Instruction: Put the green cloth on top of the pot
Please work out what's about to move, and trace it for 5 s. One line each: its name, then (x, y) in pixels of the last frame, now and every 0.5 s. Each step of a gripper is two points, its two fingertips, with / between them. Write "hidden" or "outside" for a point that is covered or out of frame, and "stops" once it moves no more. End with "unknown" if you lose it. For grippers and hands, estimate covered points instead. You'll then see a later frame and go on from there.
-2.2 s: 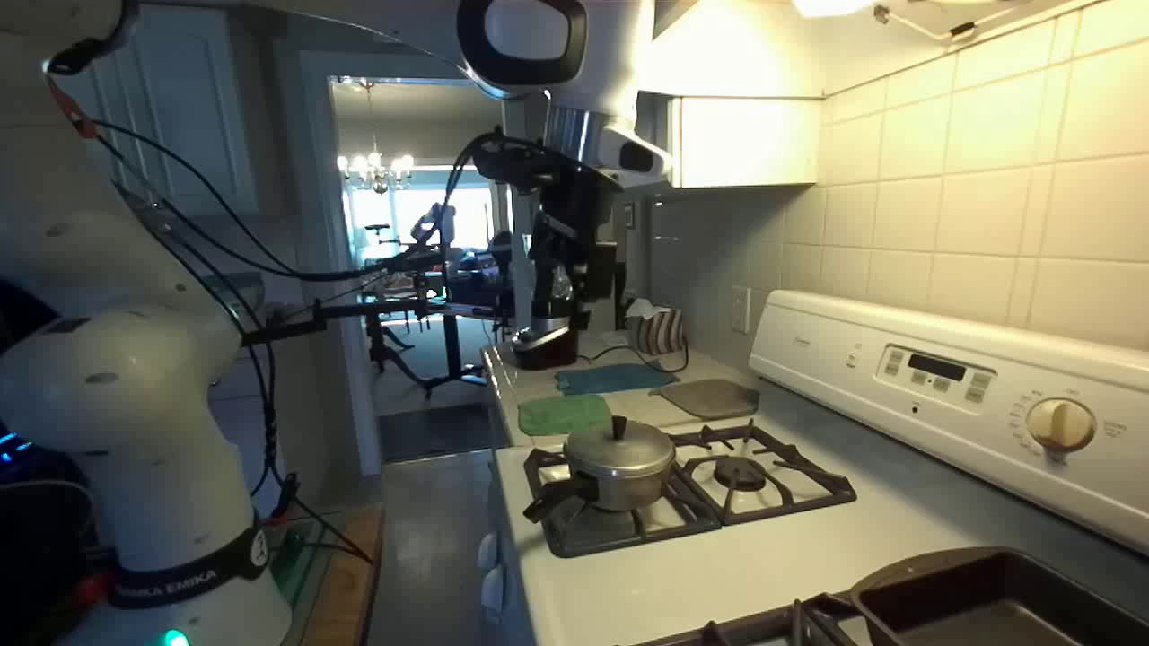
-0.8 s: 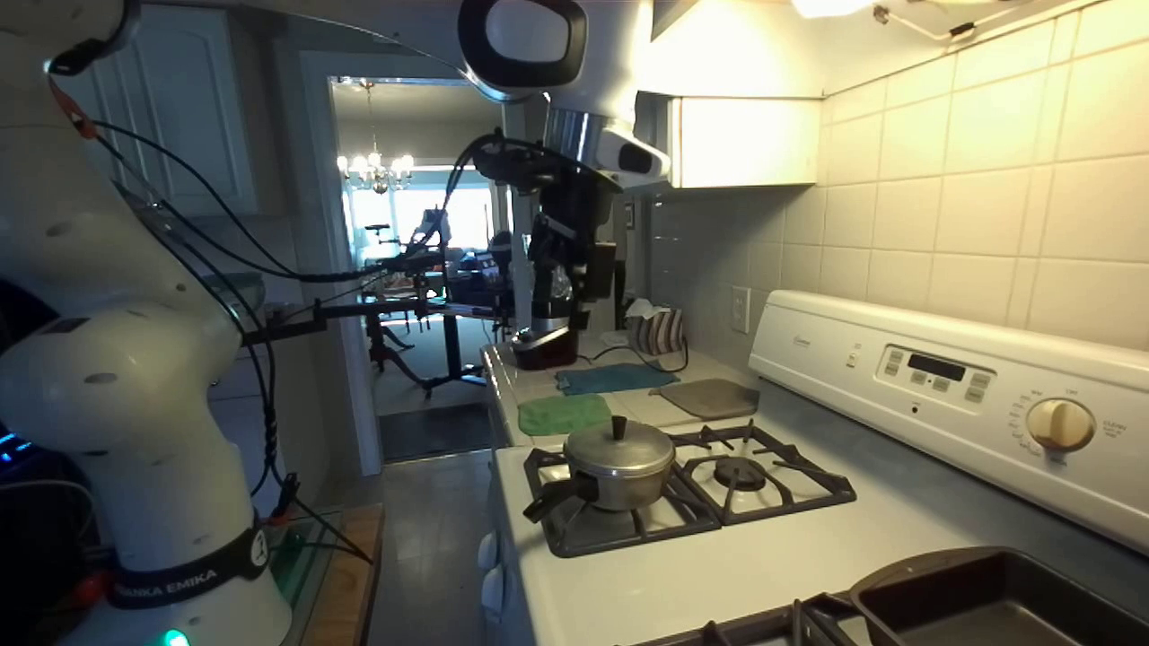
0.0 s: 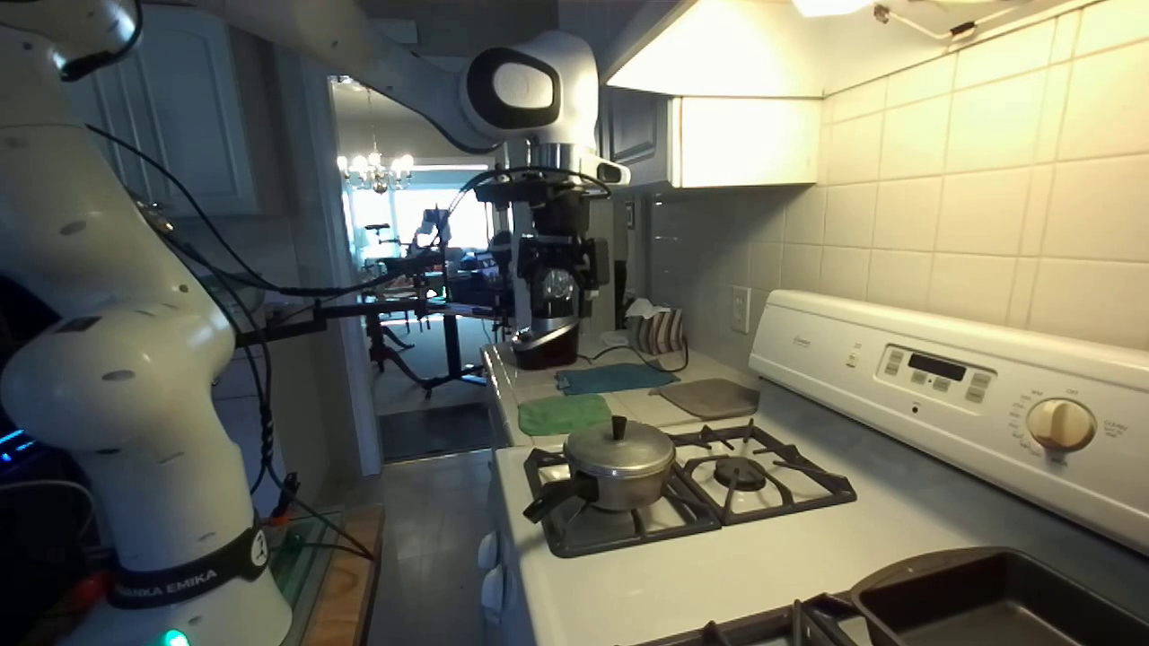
gripper: (585, 317)/(541, 311) (593, 332)/(547, 327) (594, 339)/(547, 333) (589, 339)/(548, 331) (573, 346)/(534, 339) (575, 356)/(536, 349) (577, 358)/(539, 350) (584, 370)/(547, 361) (586, 391)/(549, 382) (589, 401)/(552, 393) (593, 406)/(556, 398)

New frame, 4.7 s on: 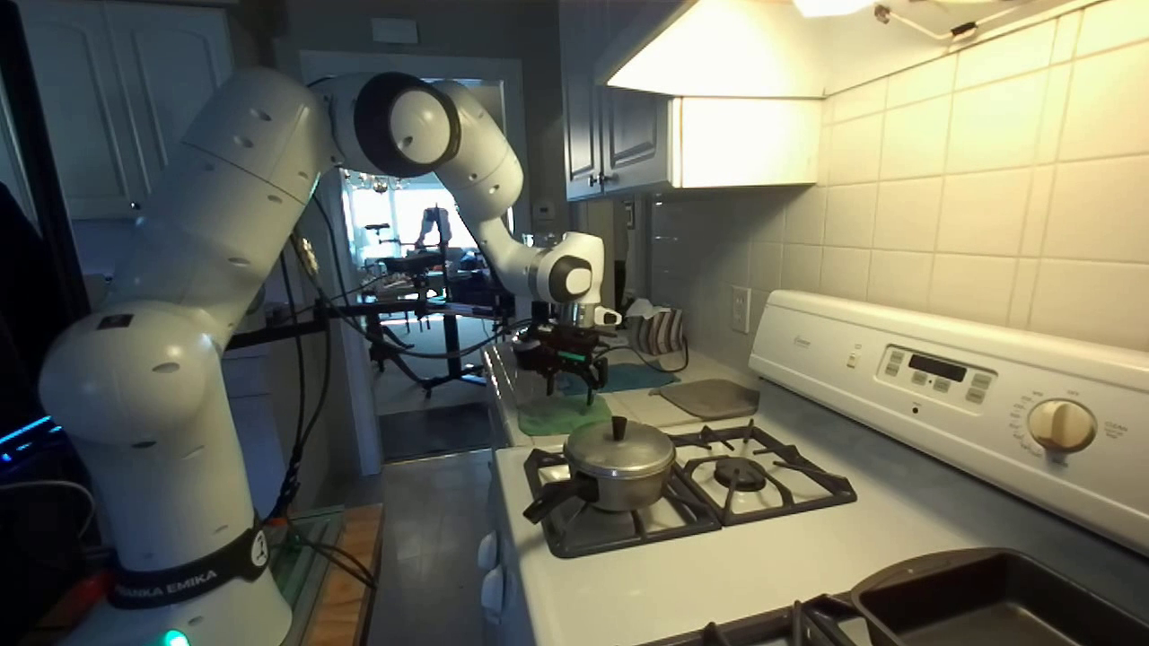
green cloth: (564, 415) (564, 415) (564, 415) (564, 415) (566, 415) (569, 415) (593, 409) (615, 404) (623, 398) stops
gripper: (589, 403)/(553, 395) (598, 407)/(561, 400) (611, 412)/(574, 404) (615, 418)/(583, 412) (610, 418)/(599, 416) (606, 413)/(604, 412) (618, 392)/(615, 391) (639, 380)/(636, 380) (632, 370)/(630, 370) (622, 368)/(620, 368) (630, 365)/(629, 365)

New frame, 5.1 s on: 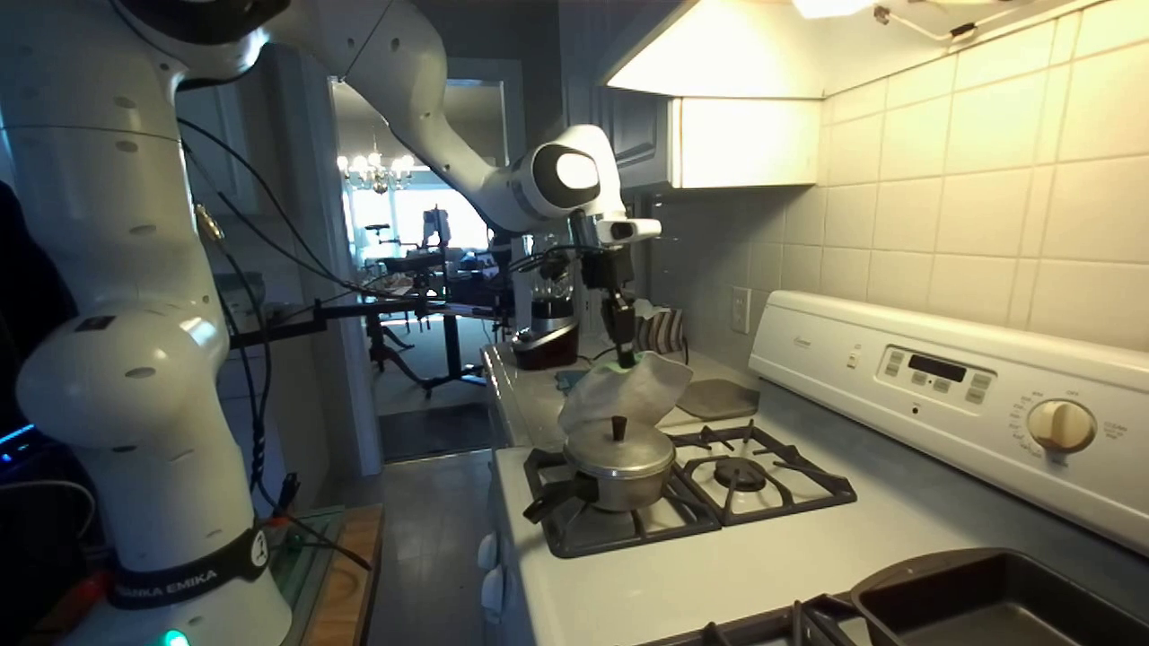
green cloth: (625, 395) (633, 401) (623, 409) (621, 419) (621, 426) (621, 433) (620, 439) (623, 449) stops
gripper: (630, 365)/(630, 365) (628, 369)/(628, 369) (623, 381)/(624, 380) (623, 395)/(624, 394) (619, 403)/(620, 402) (607, 413)/(609, 413) (600, 416)/(602, 416) (596, 416)/(605, 414) (586, 403)/(610, 398) (597, 373)/(613, 361) (576, 352)/(585, 342)

